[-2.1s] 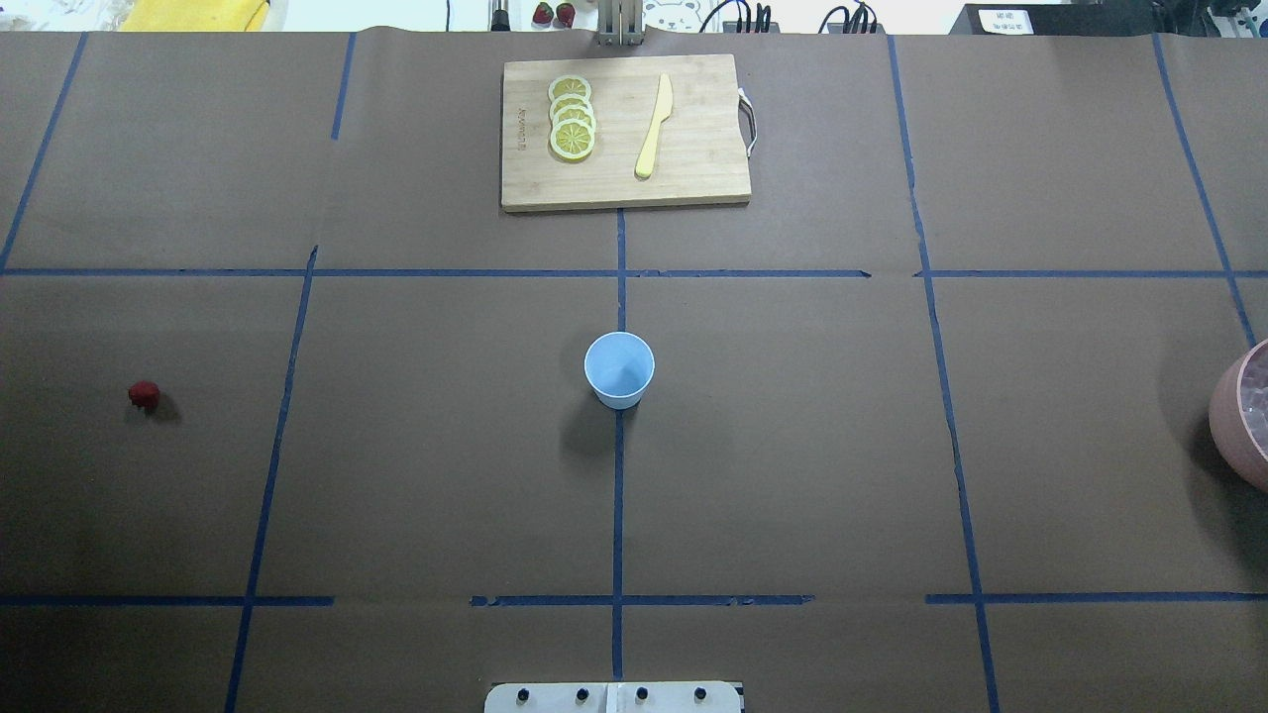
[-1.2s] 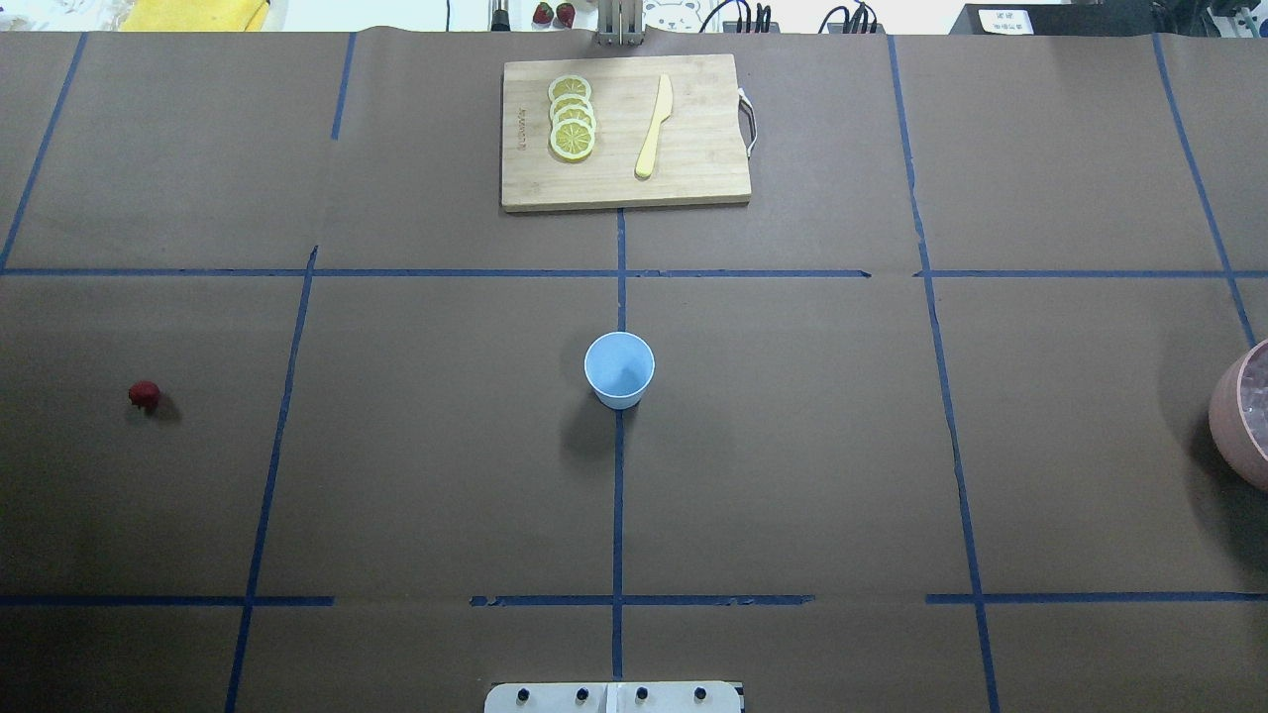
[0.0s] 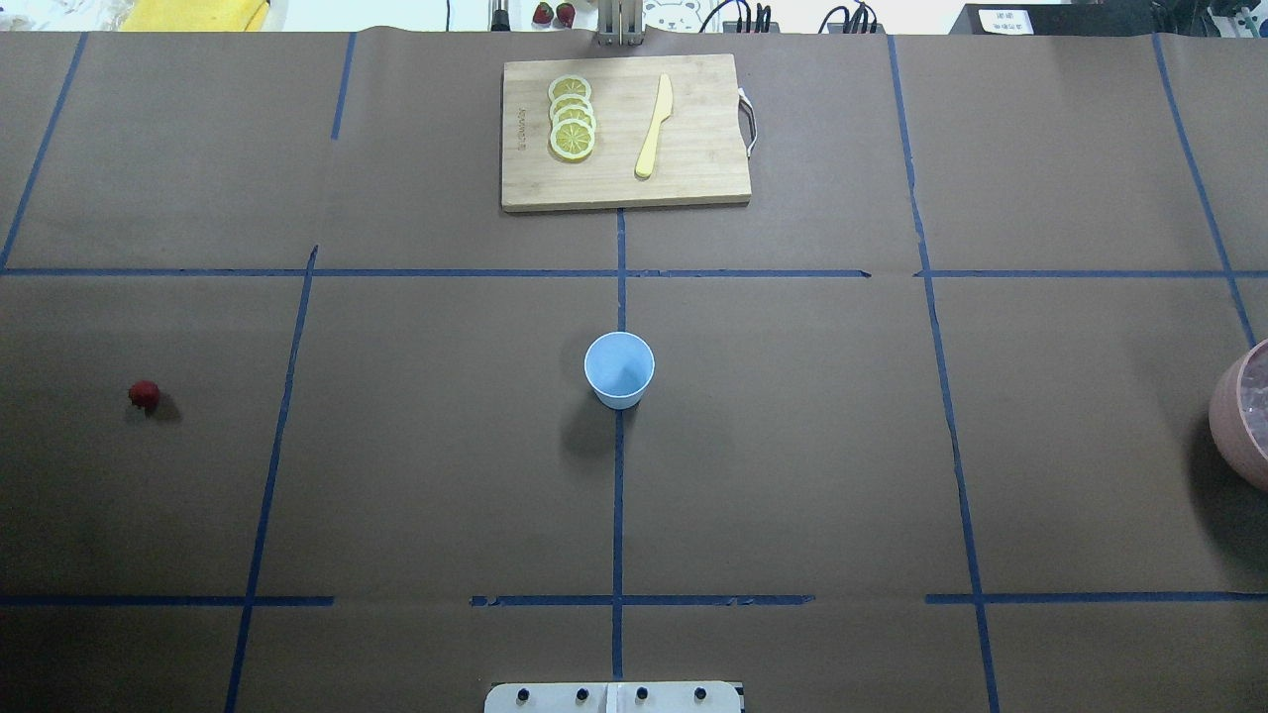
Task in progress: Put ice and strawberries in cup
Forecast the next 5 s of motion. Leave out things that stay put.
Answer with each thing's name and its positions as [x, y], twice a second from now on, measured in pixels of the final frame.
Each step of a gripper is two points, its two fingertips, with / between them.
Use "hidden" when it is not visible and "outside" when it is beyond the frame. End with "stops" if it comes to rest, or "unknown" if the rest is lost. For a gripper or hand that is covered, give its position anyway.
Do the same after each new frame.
robot's right gripper: outside outside outside outside outside outside outside outside outside outside [1225, 220]/[1243, 212]

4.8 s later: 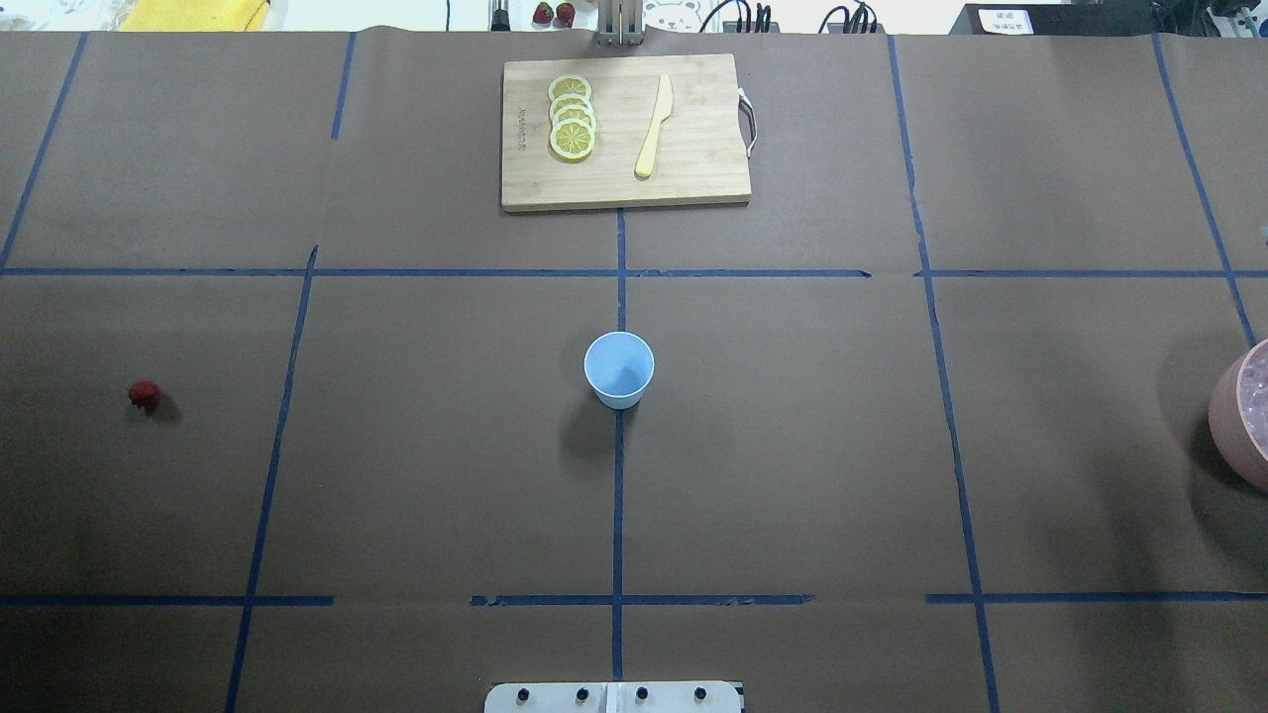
clear ice cube: [1264, 234] [1041, 189] [805, 271] [644, 334] [617, 352] [611, 369] [614, 384] stops
robot's right gripper: outside [1047, 196]/[1066, 191] [793, 274]/[814, 272] [636, 338]/[656, 338] [600, 361]/[619, 360] [602, 368]/[622, 367] [587, 362]/[646, 359] [660, 311]/[743, 311] [849, 274]/[937, 263] [1095, 301]/[1183, 275] outside

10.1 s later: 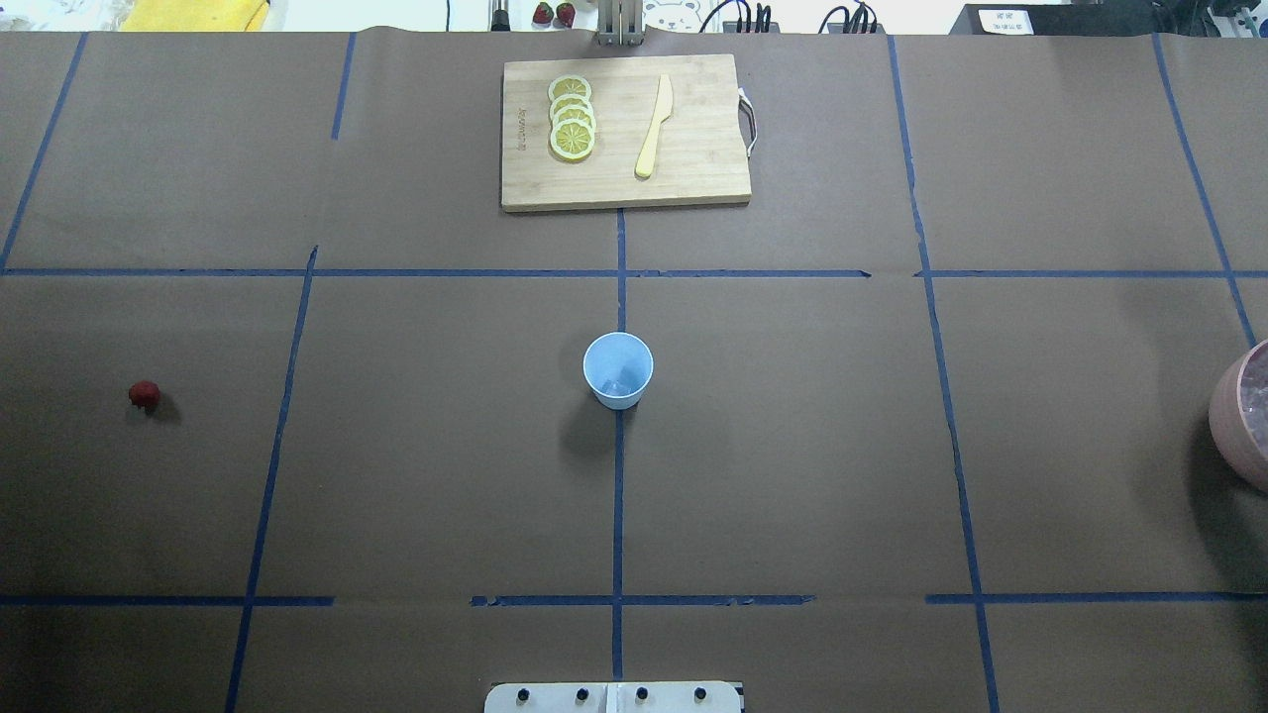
clear ice cube: hidden hidden [1125, 240] [960, 258] [715, 296] [625, 333] [614, 348] [608, 357] [612, 370] stops
robot's right gripper: outside outside [1167, 268]/[1186, 262] [892, 264]/[913, 260] [674, 298]/[694, 296] [615, 350]/[635, 347] [609, 357]/[628, 354] [591, 357]/[642, 350] [582, 357]/[648, 347] [605, 340]/[678, 331] [782, 300]/[870, 289]

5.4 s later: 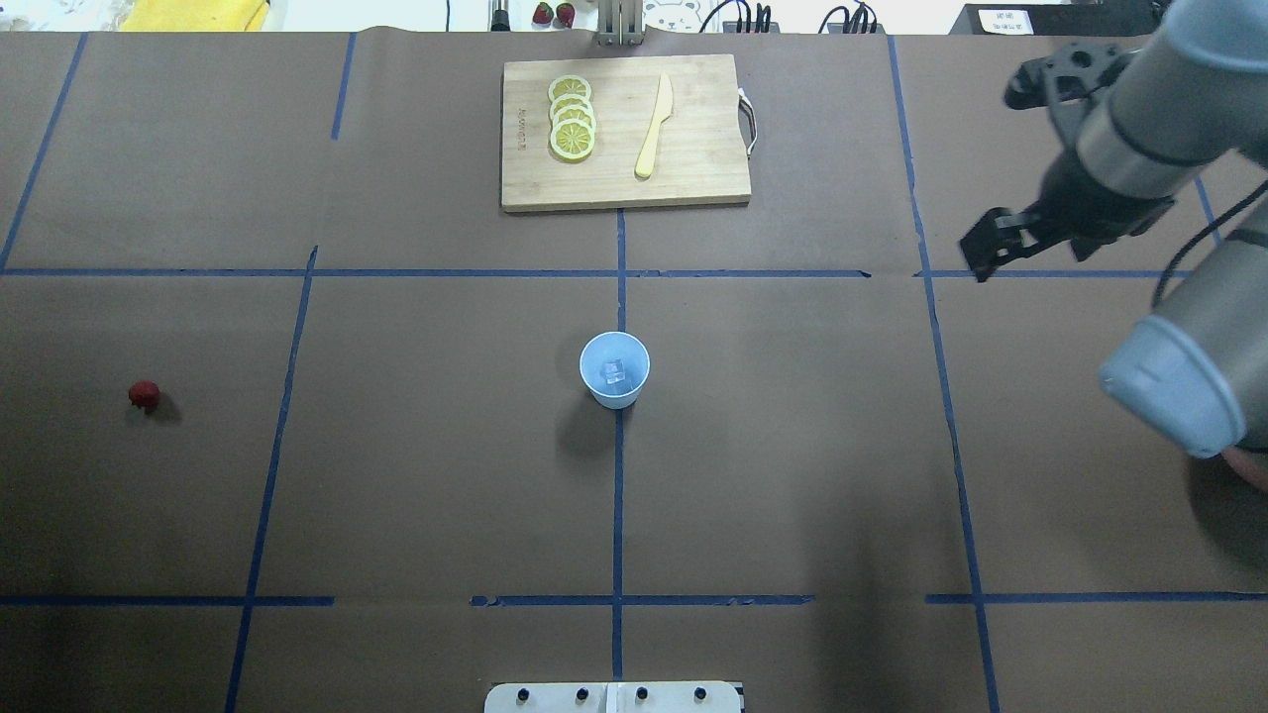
robot's right gripper: [973, 275]/[1065, 256] [1250, 290]/outside outside outside outside outside outside outside outside outside outside

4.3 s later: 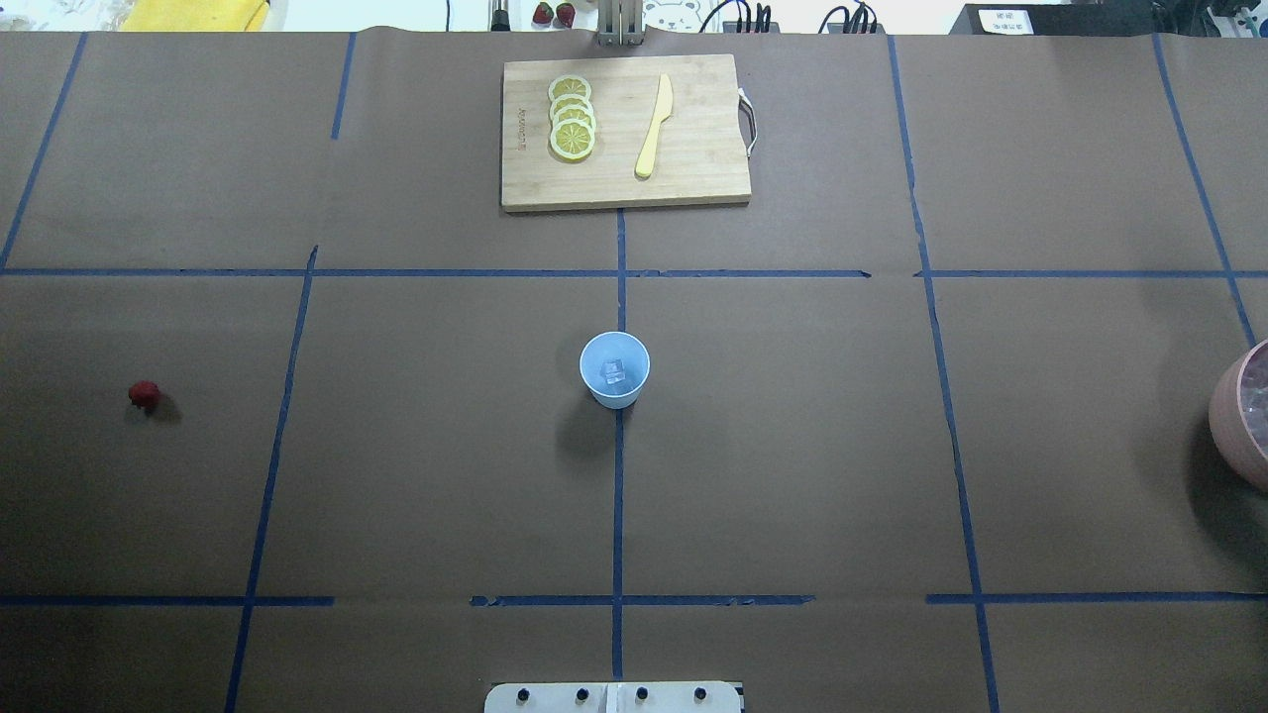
clear ice cube: hidden hidden hidden hidden hidden [1037, 227] [838, 272] [651, 314] [602, 333] [601, 341] [608, 347]
robot's right gripper: outside outside outside outside [1227, 227]/[1246, 217] [997, 234]/[1018, 228] [762, 293]/[783, 289] [638, 327]/[658, 325] [595, 340]/[614, 339] [597, 348]/[616, 347] [600, 353]/[629, 351]

